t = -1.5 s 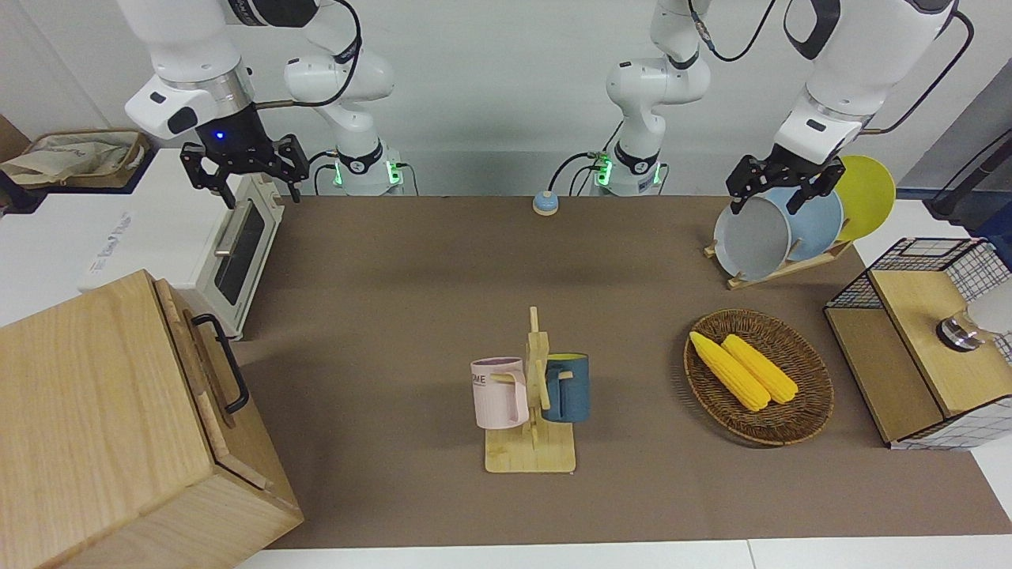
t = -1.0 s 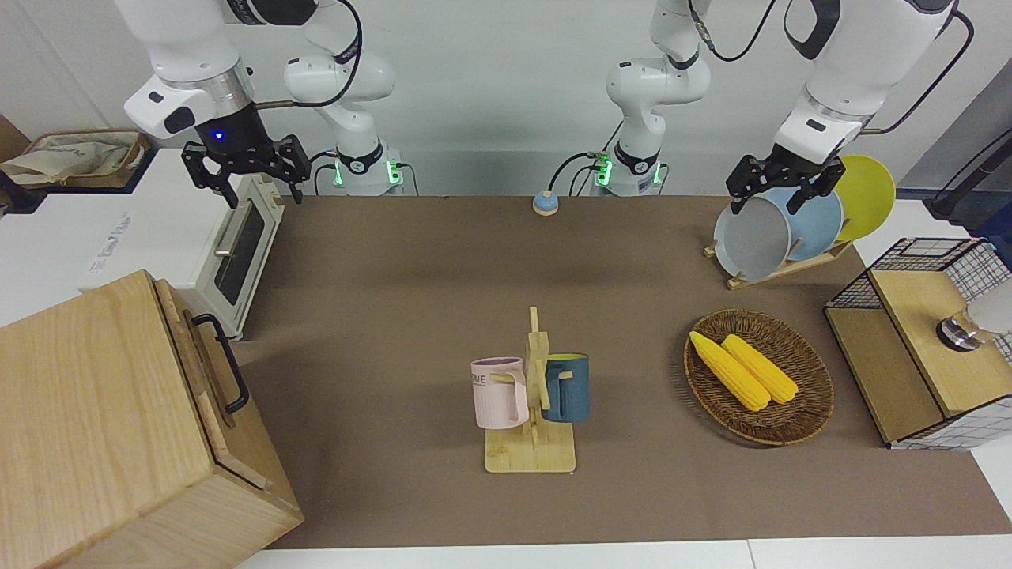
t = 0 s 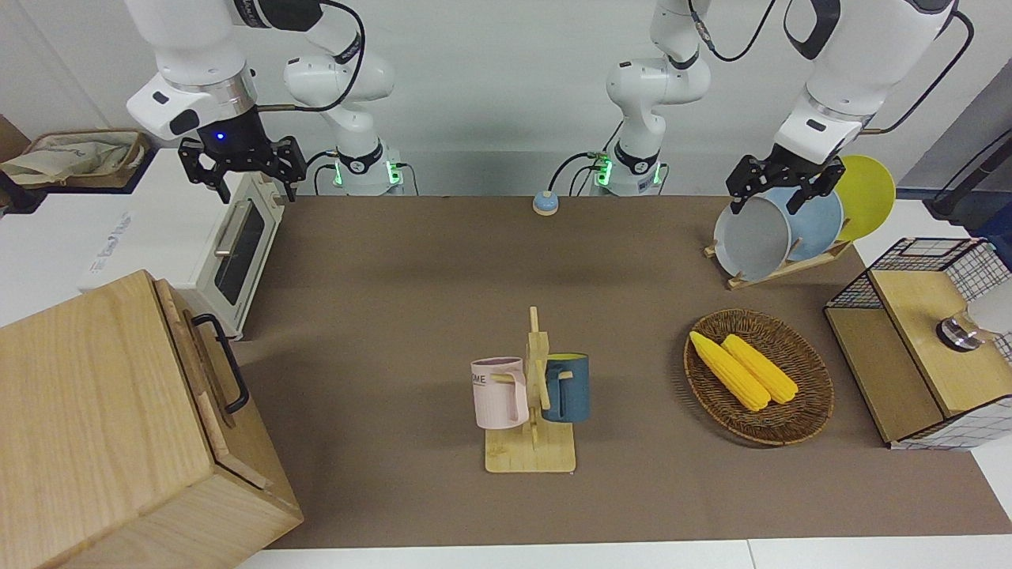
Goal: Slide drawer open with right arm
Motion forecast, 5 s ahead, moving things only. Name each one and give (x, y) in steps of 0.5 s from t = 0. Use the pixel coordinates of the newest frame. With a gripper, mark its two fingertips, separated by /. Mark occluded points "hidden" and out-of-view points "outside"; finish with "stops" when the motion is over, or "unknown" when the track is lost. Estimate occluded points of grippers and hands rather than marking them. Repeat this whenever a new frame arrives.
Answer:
robot's right gripper: (230, 200)/(291, 199) (222, 192)/(287, 198) (223, 195)/(287, 211) (210, 206)/(270, 229) (209, 237)/(264, 262) (212, 263)/(258, 290) (231, 302)/(265, 330) (249, 330)/(278, 358) (251, 333)/(279, 362) (228, 344)/(253, 372) (215, 350)/(241, 377)

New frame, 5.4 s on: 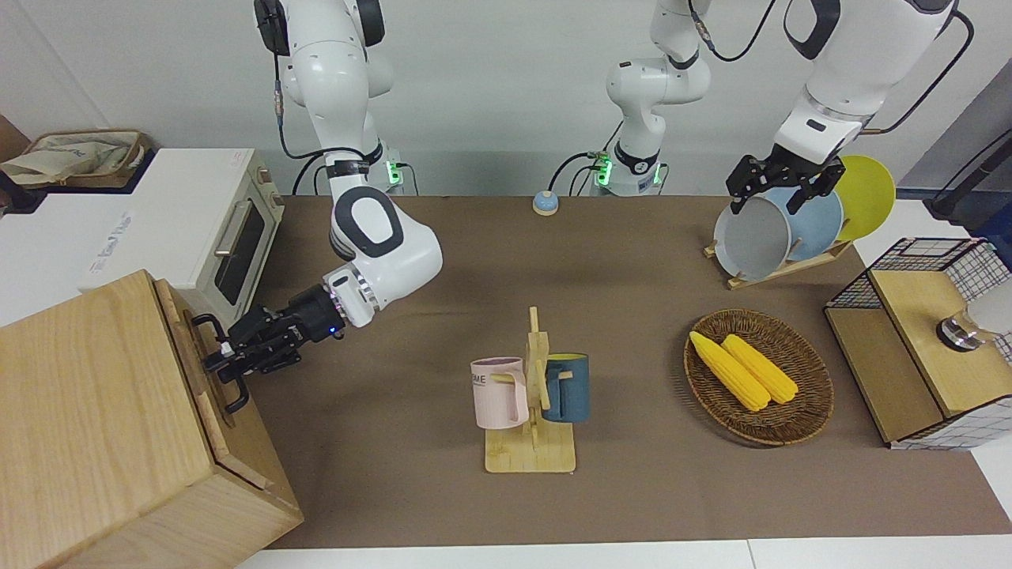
wooden drawer with black handle: (123, 424) (124, 423) (130, 419) (153, 409) (195, 388) (233, 369) (260, 356) (281, 346) stops
small green packet: hidden hidden hidden (201, 367) (241, 349) (280, 331) (308, 318) (328, 308) stops
robot's right gripper: (207, 368)/(219, 379) (212, 374)/(218, 379) (227, 368)/(232, 373) (266, 348)/(271, 353) (309, 327)/(313, 332) (351, 306)/(354, 312) (367, 298)/(369, 304) (379, 292)/(381, 298) (381, 290)/(384, 298) (385, 275)/(395, 303) (401, 270)/(411, 300)

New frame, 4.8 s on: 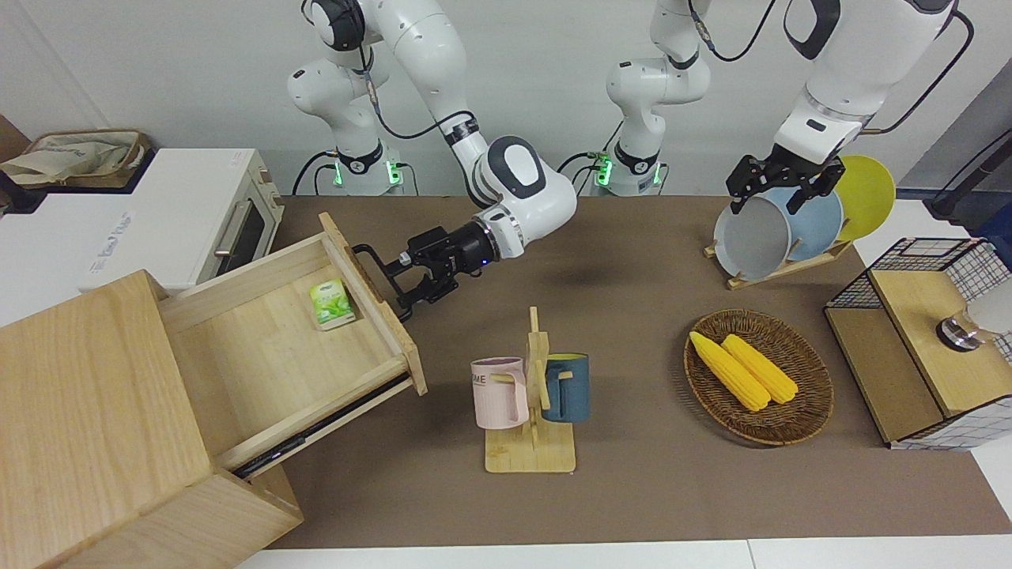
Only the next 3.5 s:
robot's right gripper: (388, 273)/(399, 303) (422, 262)/(432, 290) (432, 252)/(453, 277) (414, 229)/(457, 249) (366, 191)/(424, 204) (312, 158)/(375, 164) (265, 171)/(324, 174) (250, 189)/(307, 194)

